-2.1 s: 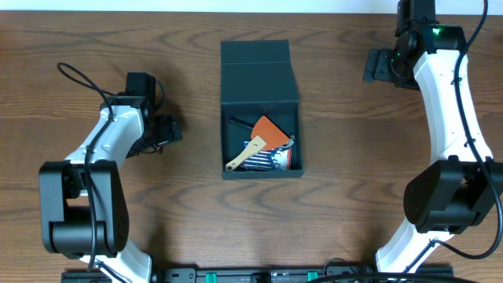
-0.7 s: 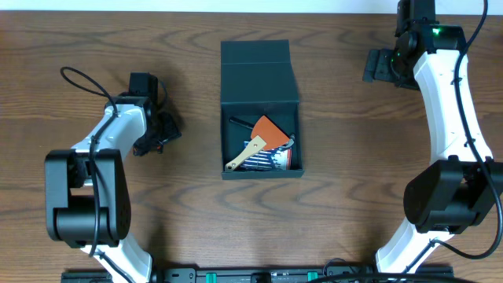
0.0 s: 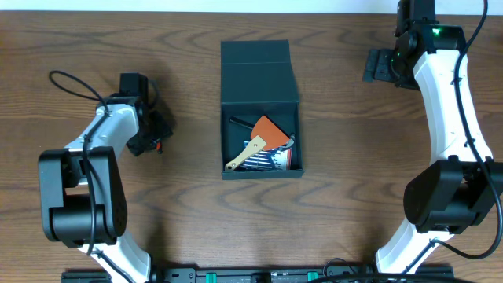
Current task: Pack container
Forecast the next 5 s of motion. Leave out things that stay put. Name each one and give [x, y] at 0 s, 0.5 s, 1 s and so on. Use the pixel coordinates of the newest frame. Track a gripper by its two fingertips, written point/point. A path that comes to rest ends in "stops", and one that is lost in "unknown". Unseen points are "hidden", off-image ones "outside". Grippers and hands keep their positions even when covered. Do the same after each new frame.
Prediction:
red-handled pliers: [149, 140] [148, 140] [148, 141] [147, 138] [144, 123] hidden [246, 119] [259, 133] [263, 144] stops
robot's left gripper: [144, 146]/[163, 135] [150, 143]/[155, 139] [154, 141]/[154, 140] [155, 140]/[155, 139] [148, 118]/[149, 117] [186, 101]/[187, 101] [251, 124]/[252, 125] [261, 137]/[261, 138] [264, 150]/[265, 150] [262, 144]/[269, 154] [263, 112]/[286, 137]

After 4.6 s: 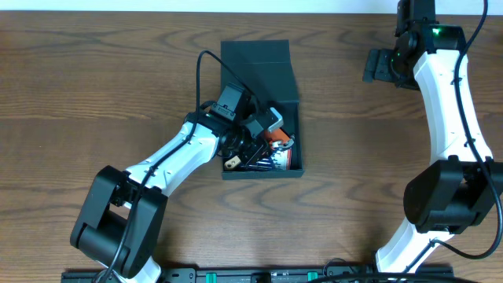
robot's left gripper: [262, 143]/[270, 153] [264, 101]/[290, 128] [221, 95]/[260, 104] [160, 93]/[199, 83] [175, 106]/[177, 105] [175, 112]/[176, 112] [184, 107]/[184, 107] [188, 98]/[188, 98] [193, 97]/[193, 97] [197, 97]/[197, 97] [197, 97]/[197, 97]
robot's right gripper: [373, 75]/[414, 83] [373, 75]/[414, 83] [372, 74]/[413, 82] [379, 79]/[386, 81] [377, 83]/[377, 83] [363, 95]/[363, 95] [336, 99]/[336, 99] [320, 108]/[320, 108] [309, 108]/[309, 108] [303, 101]/[303, 101] [305, 99]/[305, 99]

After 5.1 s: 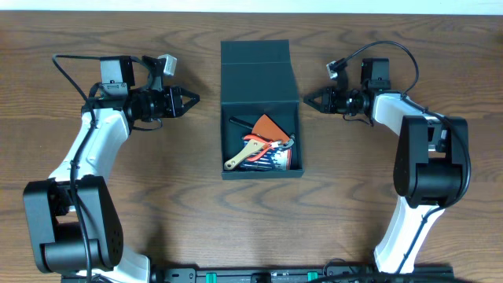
robot's left gripper: [197, 97]/[197, 97] [197, 97]/[197, 97] [197, 97]/[197, 97] [197, 97]/[197, 97] [197, 98]/[197, 98] [197, 98]/[197, 98] [197, 98]/[197, 98] [188, 99]/[189, 99] [184, 101]/[185, 101] [195, 100]/[196, 100] [202, 101]/[202, 101]
robot's right gripper: [305, 99]/[305, 99] [303, 97]/[303, 97] [300, 98]/[300, 98] [298, 94]/[298, 94] [290, 95]/[290, 95] [289, 93]/[289, 93] [287, 87]/[287, 87] stops

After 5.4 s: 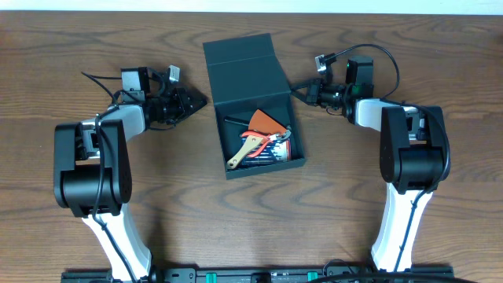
dark box with hinged lid: [253, 107] [253, 107] [254, 106] [256, 100] [258, 92] [261, 89] [262, 85] [263, 100] [267, 129] [269, 142] [267, 137]
robot's left gripper: [204, 101]/[205, 101] [215, 101]/[215, 101] [217, 93]/[217, 93] [219, 92]/[219, 92] [220, 82]/[220, 82] [222, 84]/[222, 84] [222, 77]/[222, 77] [223, 75]/[223, 75] [224, 78]/[224, 78] [224, 77]/[224, 77] [221, 66]/[221, 66]
robot's right gripper: [288, 89]/[288, 89] [288, 89]/[288, 89] [288, 88]/[288, 88] [287, 85]/[287, 85] [291, 84]/[291, 84] [291, 79]/[291, 79] [291, 74]/[291, 74] [293, 64]/[293, 64] [294, 64]/[294, 64] [295, 65]/[295, 65] [305, 54]/[306, 50]

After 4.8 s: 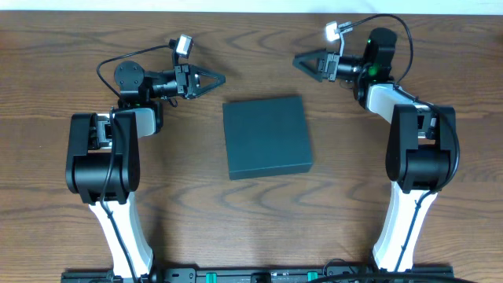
robot's left gripper: [223, 76]/[223, 75] [207, 46]/[207, 45] [199, 3]/[199, 3] outside outside outside stops
robot's right gripper: [296, 61]/[297, 57] [324, 45]/[323, 41] [347, 17]/[343, 11] outside outside outside outside outside outside outside outside

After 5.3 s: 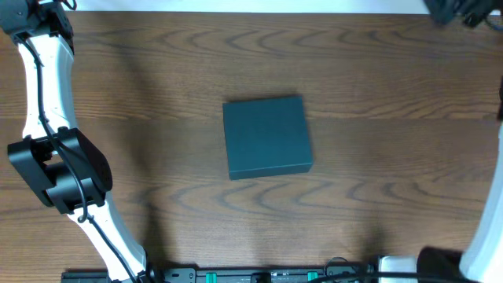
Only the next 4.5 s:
robot's right gripper: outside [346, 36]/outside [352, 110]/[413, 75] [341, 151]/[392, 126] [345, 157]/[393, 142] [349, 153]/[396, 145] [348, 154]/[393, 148] [356, 153]/[400, 151] [354, 157]/[397, 156] [353, 158]/[396, 156]

